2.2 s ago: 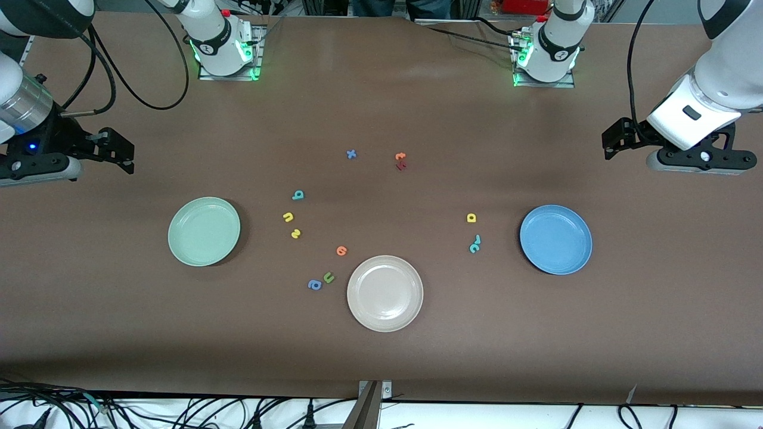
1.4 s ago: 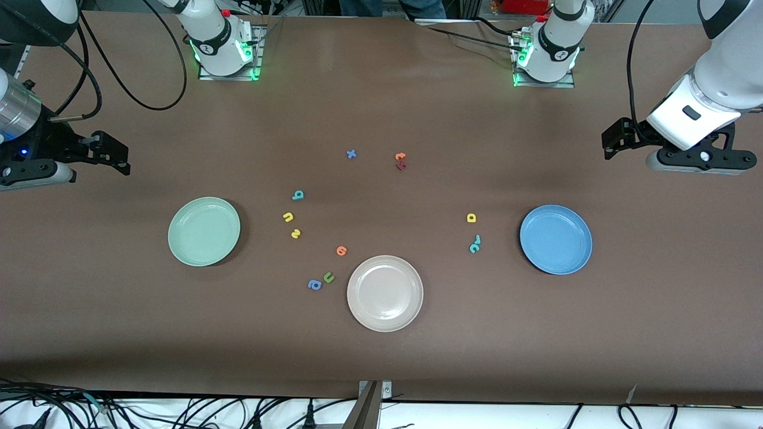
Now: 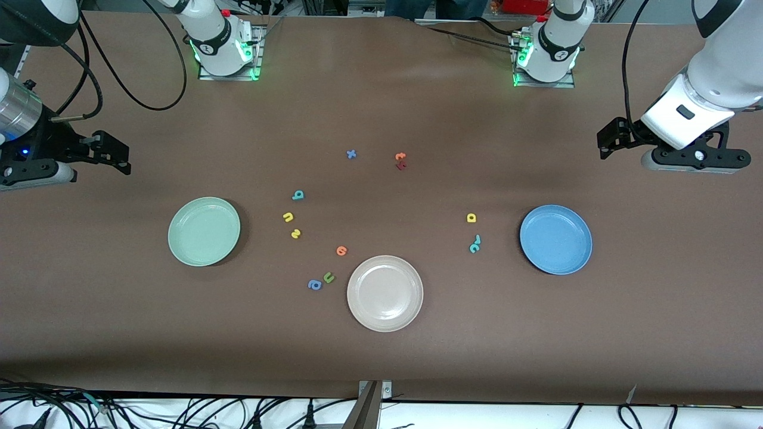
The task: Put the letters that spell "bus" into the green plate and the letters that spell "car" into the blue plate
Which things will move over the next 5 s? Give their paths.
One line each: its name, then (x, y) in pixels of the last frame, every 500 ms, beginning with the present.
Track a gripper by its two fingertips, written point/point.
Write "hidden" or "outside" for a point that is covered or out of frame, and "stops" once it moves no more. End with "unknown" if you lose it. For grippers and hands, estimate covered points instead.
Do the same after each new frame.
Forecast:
robot's left gripper: (604, 154)/(652, 156) (604, 154)/(652, 156) (603, 151)/(650, 154) (611, 152)/(658, 154) (613, 152)/(659, 154) (612, 152)/(659, 154) (573, 158)/(617, 163) (508, 200)/(545, 209) (477, 218)/(509, 226) (458, 217)/(486, 224) (463, 219)/(476, 222)
robot's right gripper: (78, 178)/(127, 171) (78, 178)/(127, 171) (78, 178)/(127, 171) (79, 178)/(127, 171) (79, 178)/(127, 171) (79, 178)/(128, 171) (79, 177)/(128, 170) (78, 174)/(126, 167) (78, 174)/(128, 167) (89, 174)/(137, 165) (155, 205)/(198, 191)

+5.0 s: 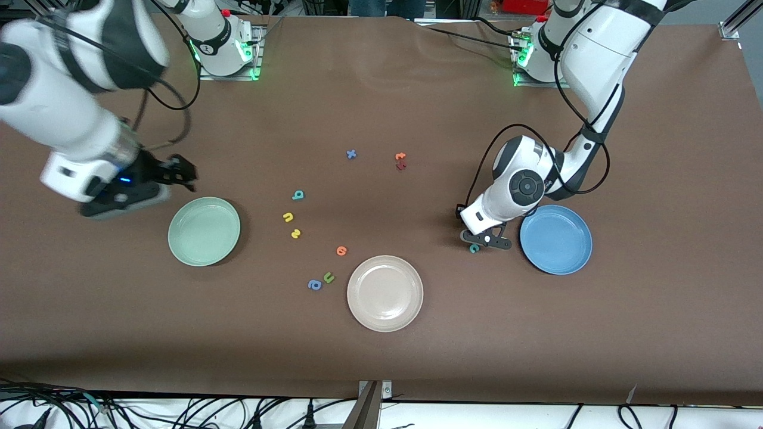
yellow letter s: (296, 234) (296, 234) (296, 234) (296, 234) (296, 234) (296, 234) (296, 234) (295, 234) (279, 236) (257, 238) (218, 236)
teal letter r: hidden hidden (478, 240) (478, 240) (478, 240) hidden hidden hidden hidden hidden (551, 260)
robot's left gripper: (462, 219)/(477, 222) (464, 219)/(474, 221) (497, 226)/(507, 228) (541, 235)/(556, 239) (490, 223)/(521, 233) (468, 233)/(486, 239) (473, 238)/(483, 241) (477, 239)/(482, 240) (517, 245)/(523, 247) (530, 245)/(551, 252) (476, 234)/(507, 243)
robot's right gripper: (148, 202)/(191, 189) (218, 223)/(255, 209) (240, 216)/(271, 227) (272, 212)/(298, 229) (286, 221)/(303, 232) (288, 225)/(305, 236) (289, 227)/(306, 237) (293, 230)/(304, 236) (296, 232)/(302, 236) (256, 233)/(263, 235) (208, 235)/(216, 234)

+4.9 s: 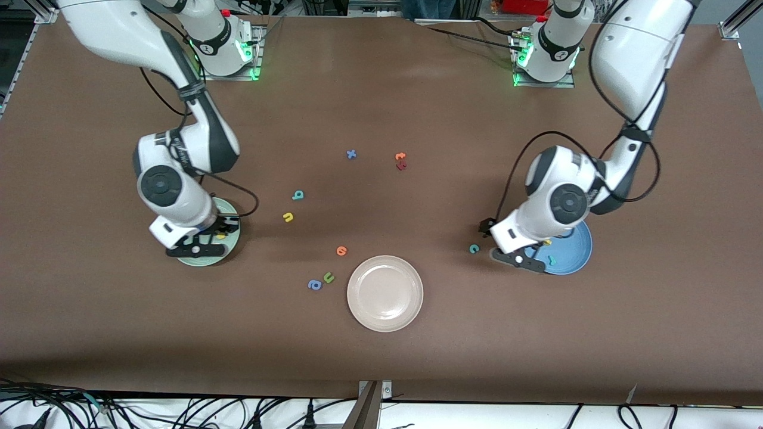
robot's left gripper: (486, 234)/(517, 244) (466, 247)/(488, 253) (464, 255)/(487, 261) (462, 252)/(485, 257) (464, 251)/(485, 255) (465, 249)/(486, 252) (469, 243)/(486, 245) (465, 243)/(483, 246) (466, 245)/(484, 248) (470, 248)/(485, 251) (473, 251)/(485, 252)
robot's right gripper: (218, 233)/(226, 233) (197, 237)/(205, 236) (195, 236)/(216, 233) (202, 230)/(234, 232) (254, 216)/(284, 221) (275, 213)/(295, 233) (282, 210)/(295, 229) (281, 208)/(293, 226) (282, 208)/(294, 225) stops

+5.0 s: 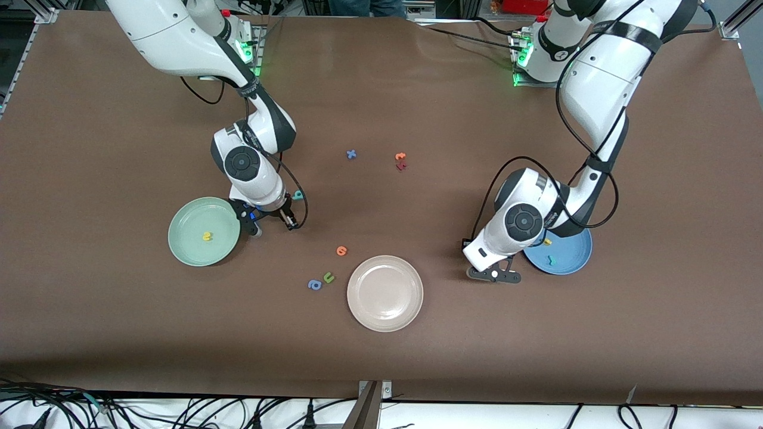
robot's left gripper: (474, 251)/(485, 253) (495, 257)/(507, 258) (536, 245)/(549, 248) (523, 240)/(555, 247) (547, 230)/(586, 237) (595, 174)/(643, 180) (598, 136)/(646, 141) (607, 130)/(654, 133) stops
robot's right gripper: (286, 212)/(294, 225) (289, 216)/(293, 223) (269, 214)/(276, 219) (214, 218)/(224, 220) (200, 224)/(209, 224) (204, 223)/(213, 223) (197, 222)/(219, 222) (235, 210)/(263, 220) (268, 198)/(294, 212) (291, 185)/(303, 211) (291, 185)/(301, 209)

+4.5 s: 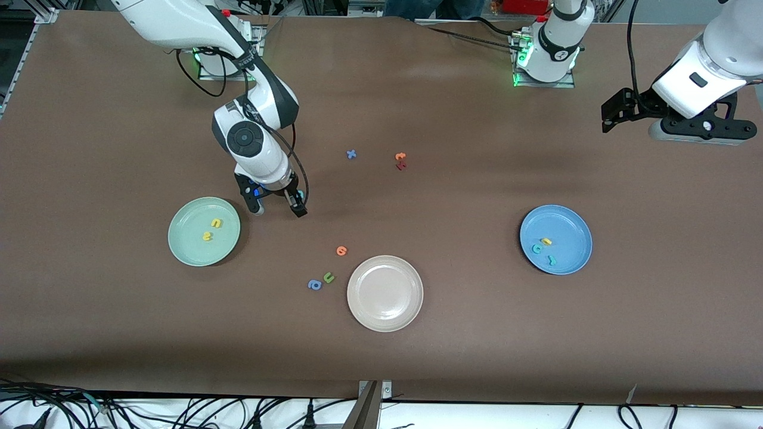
teal letter b: (298, 195) (298, 195) (298, 195) hidden hidden hidden hidden hidden hidden (191, 224) (191, 224)
robot's right gripper: (291, 185)/(303, 211) (291, 185)/(301, 209) (293, 185)/(301, 207) (296, 191)/(301, 204) (298, 194)/(301, 202) (280, 200)/(286, 206) (225, 208)/(233, 212) (192, 216)/(201, 219) (183, 222)/(198, 226) (167, 218)/(199, 225) (131, 177)/(171, 185)

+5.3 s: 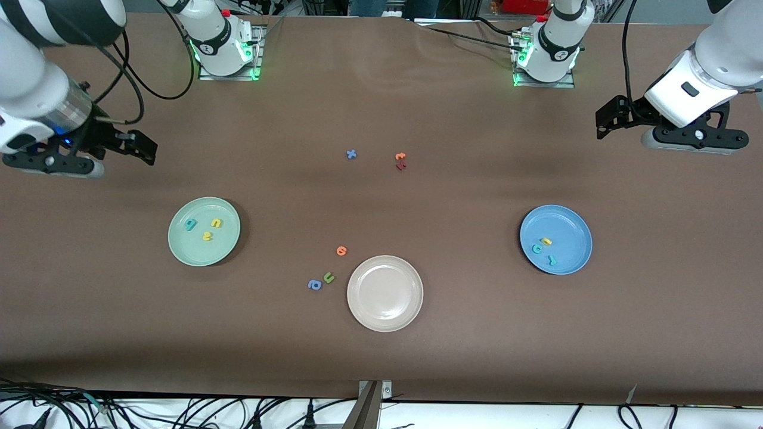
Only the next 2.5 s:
robot's right gripper: (107, 157)/(152, 162) (104, 157)/(150, 161) (102, 157)/(151, 160) (111, 159)/(160, 158) (87, 138)/(135, 139) (94, 144)/(141, 145)

